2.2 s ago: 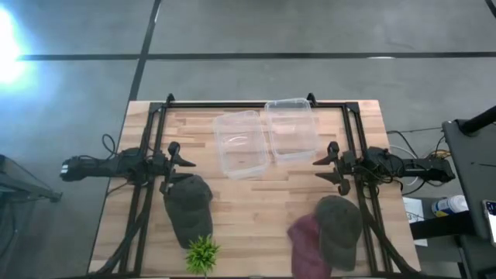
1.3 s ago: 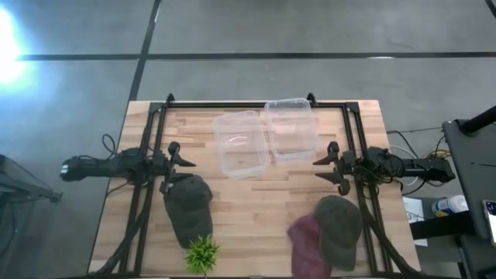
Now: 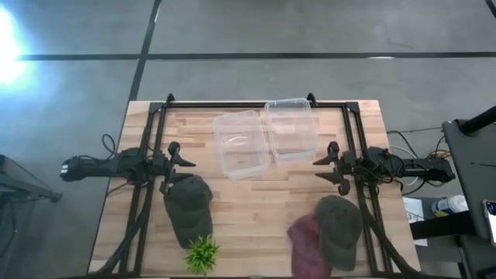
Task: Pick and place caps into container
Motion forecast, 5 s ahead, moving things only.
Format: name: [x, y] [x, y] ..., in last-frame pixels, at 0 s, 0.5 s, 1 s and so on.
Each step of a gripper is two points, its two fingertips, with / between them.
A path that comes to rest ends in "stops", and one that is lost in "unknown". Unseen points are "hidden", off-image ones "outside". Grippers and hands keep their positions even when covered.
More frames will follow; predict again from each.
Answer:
dark gray cap: [339, 230] [339, 230] [339, 230] [339, 230] [339, 230] [339, 230] [337, 224] [335, 217] [322, 200] [303, 178] [284, 156]
maroon cap: [310, 248] [310, 248] [310, 248] [310, 248] [310, 248] [310, 248] [311, 243] [313, 237] [304, 238] [288, 246] [273, 253]
robot's right gripper: [315, 174]/[313, 165] [317, 172]/[314, 164] [334, 173]/[326, 173] [325, 206]/[324, 200] [342, 243]/[343, 229] [350, 274]/[352, 259] [339, 273]/[345, 260] [341, 252]/[348, 244] [345, 237]/[346, 236] [331, 236]/[331, 236] [310, 179]/[310, 179]

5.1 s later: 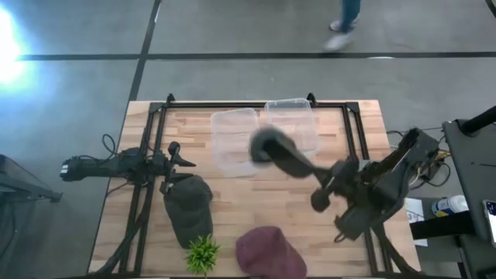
dark gray cap: [280, 151] [284, 143] [289, 135] [291, 131] stops
maroon cap: [270, 254] [270, 254] [270, 254] [270, 254] [270, 254] [266, 252] [255, 247] [245, 245] [242, 242] [247, 215] [261, 152]
robot's left gripper: [195, 166]/[193, 174] [195, 166]/[193, 174] [195, 166]/[193, 174] [195, 166]/[193, 174] [190, 163]/[185, 167] stops
robot's right gripper: [312, 168]/[312, 167] [322, 135]/[322, 135] [307, 131]/[310, 130] [299, 181]/[306, 174] outside outside [279, 255]/[287, 253] [268, 245]/[274, 245] [264, 241]/[265, 241] [270, 222]/[270, 222] [297, 148]/[297, 148]

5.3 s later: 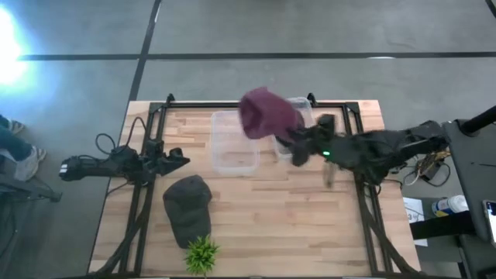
maroon cap: [269, 115] [245, 134] [241, 143] stops
black cap: [188, 210] [188, 210] [188, 210] [188, 210] [188, 210] [192, 210] [203, 209] [215, 209] [216, 203] [209, 193] [193, 185]
robot's left gripper: [189, 161]/[185, 164] [189, 159]/[184, 162] [191, 158]/[187, 159] [189, 176]/[190, 178] [184, 200]/[187, 202] [186, 205]/[189, 207] [218, 197]/[220, 198] [199, 193]/[201, 196] [203, 207]/[203, 213] [194, 184]/[196, 189] [176, 173]/[181, 175]
robot's right gripper: [289, 128]/[289, 128] [257, 130]/[257, 130] [241, 137]/[245, 129] [255, 177]/[259, 167] [255, 179]/[261, 171] [254, 196]/[260, 190] [255, 198]/[261, 193] [257, 203]/[263, 197] [266, 213]/[271, 205] stops

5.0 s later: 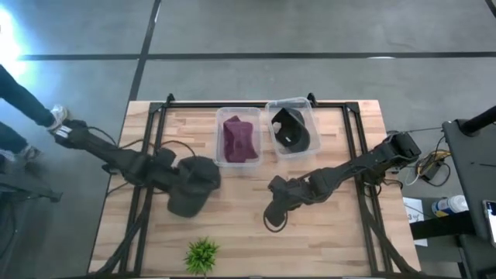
maroon cap: [239, 140] [239, 140] [239, 140] [239, 140] [239, 140] [239, 140] [239, 140] [239, 140] [241, 137] [243, 133] [244, 130]
black cap: [193, 185] [193, 185] [194, 185] [194, 184] [196, 180] [197, 175] [198, 173] [199, 172] [202, 158] [205, 141] [211, 128]
clear plastic container: [238, 139] [238, 139] [238, 139] [238, 139] [238, 139] [238, 139] [238, 139] [238, 139] [239, 135] [241, 131] [243, 128]
robot's left gripper: [176, 173]/[181, 175] [172, 216]/[174, 222] [172, 207]/[173, 213] [172, 215]/[174, 221] [171, 202]/[173, 207] [177, 193]/[180, 198] [184, 186]/[187, 191] [186, 180]/[188, 184] [185, 173]/[185, 173] [184, 168]/[184, 168] [181, 139]/[181, 139]
robot's right gripper: [267, 211]/[273, 204] [267, 208]/[272, 201] [266, 205]/[271, 198] [266, 206]/[272, 199] [266, 206]/[272, 199] [267, 207]/[273, 201] [271, 207]/[277, 200] [273, 207]/[279, 201] [273, 207]/[279, 201] [266, 195]/[272, 187] [255, 174]/[258, 168]

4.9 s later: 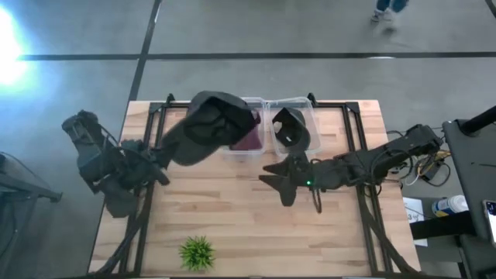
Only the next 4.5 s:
dark gray cap: [291, 130] [291, 130] [291, 130] [291, 130] [291, 130] [291, 130] [291, 130] [292, 131] [293, 142] [293, 147]
black cap: [208, 127] [227, 133] [240, 138] [247, 142] [272, 125] [302, 102] [294, 103] [292, 110] [293, 128] [294, 134]
clear plastic container: [293, 129] [293, 129] [293, 129] [293, 129] [293, 129] [293, 129] [293, 129] [293, 129] [292, 139] [292, 145]
robot's left gripper: [177, 142]/[177, 142] [202, 147]/[202, 147] [213, 154]/[213, 154] [218, 157]/[218, 157] [208, 168]/[213, 174] [203, 174]/[208, 180] [204, 175]/[209, 180] stops
robot's right gripper: [261, 177]/[264, 169] [239, 167]/[242, 166] [238, 163]/[241, 163] [235, 164]/[237, 163] [254, 153]/[254, 153] [314, 112]/[314, 112] [302, 121]/[302, 121] [304, 121]/[304, 121] [298, 144]/[298, 144] [300, 147]/[304, 146]

